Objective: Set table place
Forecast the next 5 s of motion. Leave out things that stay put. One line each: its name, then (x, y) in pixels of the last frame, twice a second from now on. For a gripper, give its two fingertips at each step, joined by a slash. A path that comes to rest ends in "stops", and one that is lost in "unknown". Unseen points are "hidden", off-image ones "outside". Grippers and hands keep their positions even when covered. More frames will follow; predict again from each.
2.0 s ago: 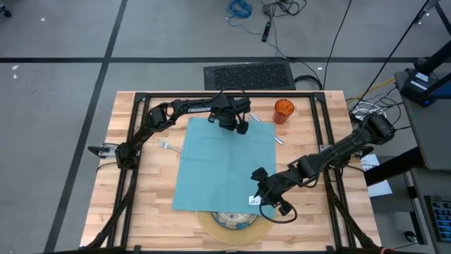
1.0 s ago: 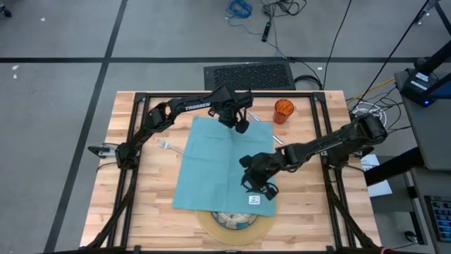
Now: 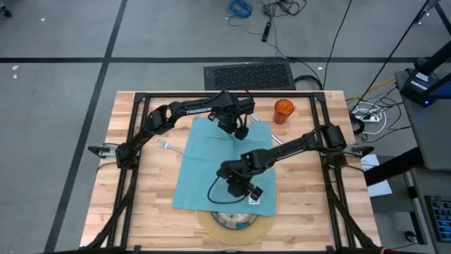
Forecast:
teal cloth napkin: (227, 167) (227, 167) (227, 167) (227, 167) (228, 166) (229, 166) (228, 167) (228, 166) (230, 164) (240, 150) (239, 159)
robot's left gripper: (228, 132)/(228, 132) (228, 134)/(228, 134) (228, 136)/(228, 136) (229, 138)/(229, 138) (229, 138)/(229, 138) (233, 134)/(233, 134) (230, 122)/(230, 122) (226, 106)/(226, 106) (237, 100)/(237, 100) (225, 98)/(225, 98) (205, 106)/(205, 106)
robot's right gripper: (238, 197)/(232, 192) (233, 202)/(227, 198) (228, 205)/(222, 201) (228, 204)/(223, 201) (227, 202)/(227, 202) (228, 197)/(228, 197) (225, 192)/(225, 192) (225, 195)/(225, 195) (223, 192)/(223, 192) (226, 197)/(226, 197) (216, 202)/(216, 202)

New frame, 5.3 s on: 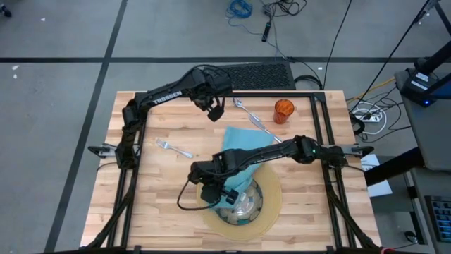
robot's left gripper: (203, 104)/(203, 104) (203, 106)/(203, 106) (192, 97)/(192, 97) (189, 110)/(189, 110) (203, 145)/(203, 145) (211, 155)/(211, 155) (210, 161)/(210, 161) stops
robot's right gripper: (209, 200)/(209, 200) (209, 211)/(199, 204) (214, 206)/(207, 198) (223, 169)/(219, 157) (249, 144)/(250, 133) (240, 124)/(242, 116) (237, 120)/(238, 114) (237, 120)/(240, 116) (242, 124)/(243, 119) (237, 128)/(236, 122) (233, 132)/(232, 125)

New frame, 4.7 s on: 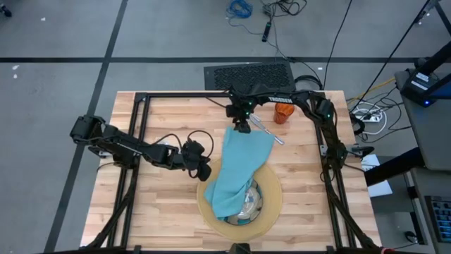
teal cloth napkin: (236, 169) (236, 169) (236, 169) (236, 169) (236, 168) (234, 164) (232, 157) (230, 154) stops
robot's left gripper: (211, 160)/(211, 160) (211, 160)/(211, 160) (211, 160)/(211, 160) (210, 160)/(210, 160) (210, 159)/(210, 159) (209, 160)/(209, 160) (213, 168)/(213, 168) (205, 166)/(205, 166) (190, 165)/(190, 165) (203, 171)/(203, 171) (198, 167)/(202, 171)
robot's right gripper: (234, 129)/(233, 123) (232, 131)/(231, 124) (233, 131)/(231, 127) (233, 133)/(231, 129) (231, 133)/(231, 133) (224, 123)/(224, 123) (225, 111)/(225, 111) (225, 109)/(225, 109) (226, 111)/(226, 111) (227, 112)/(227, 112) (228, 114)/(228, 114)

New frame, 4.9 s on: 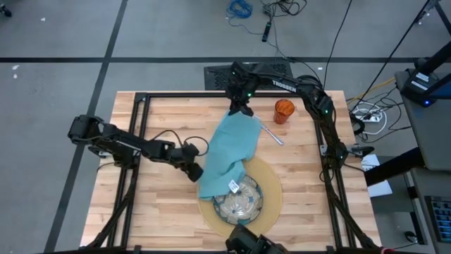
teal cloth napkin: (230, 154) (229, 151) (228, 148) (228, 146) (227, 145) (227, 142) (231, 138) (235, 134) (236, 134) (233, 140) (229, 145)
robot's left gripper: (199, 168)/(202, 172) (203, 162)/(206, 166) (204, 171)/(206, 175) (201, 177)/(205, 181) (203, 182)/(205, 185) (204, 186)/(205, 189) (209, 187)/(209, 187) (222, 185)/(222, 185) (233, 188)/(233, 188) (226, 186)/(226, 186) (220, 185)/(220, 185)
robot's right gripper: (229, 115)/(229, 115) (230, 106)/(230, 106) (229, 101)/(229, 101) (228, 93)/(228, 93) (228, 93)/(228, 93) (228, 91)/(228, 91) (228, 91)/(228, 91) (237, 81)/(237, 81) (247, 77)/(247, 77) (230, 92)/(230, 92) (224, 100)/(224, 100)

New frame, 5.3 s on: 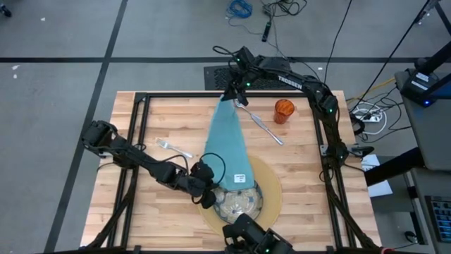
robot's left gripper: (219, 186)/(219, 186) (214, 185)/(214, 185) (206, 185)/(207, 186) (204, 203)/(207, 207) (194, 193)/(197, 197) (193, 181)/(196, 186) (204, 181)/(206, 185) (207, 185)/(209, 189) (207, 194)/(209, 199) (209, 194)/(211, 198) (212, 188)/(214, 193)
robot's right gripper: (221, 100)/(221, 99) (222, 100)/(220, 94) (225, 104)/(223, 98) (231, 112)/(229, 107) (247, 157)/(242, 154) (252, 184)/(249, 178) (247, 193)/(245, 188) (247, 206)/(243, 198) (247, 211)/(244, 203) (244, 208)/(242, 200) (243, 209)/(240, 200)

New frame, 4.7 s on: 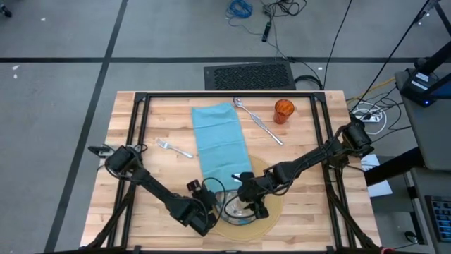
robot's left gripper: (211, 193)/(213, 198) (210, 185)/(212, 189) (210, 187)/(210, 187) (209, 188)/(209, 188) (208, 191)/(208, 191) (207, 191)/(207, 191) (207, 191)/(207, 191) (210, 193)/(210, 193) (210, 190)/(210, 190) (209, 190)/(209, 190) (209, 186)/(209, 186)
robot's right gripper: (244, 209)/(241, 200) (242, 210)/(239, 201) (243, 210)/(240, 201) (245, 203)/(242, 194) (248, 194)/(246, 185) (245, 189)/(243, 181) (246, 185)/(244, 177) (244, 183)/(243, 175) (236, 194)/(235, 186) (224, 194)/(223, 185) (218, 189)/(219, 180)

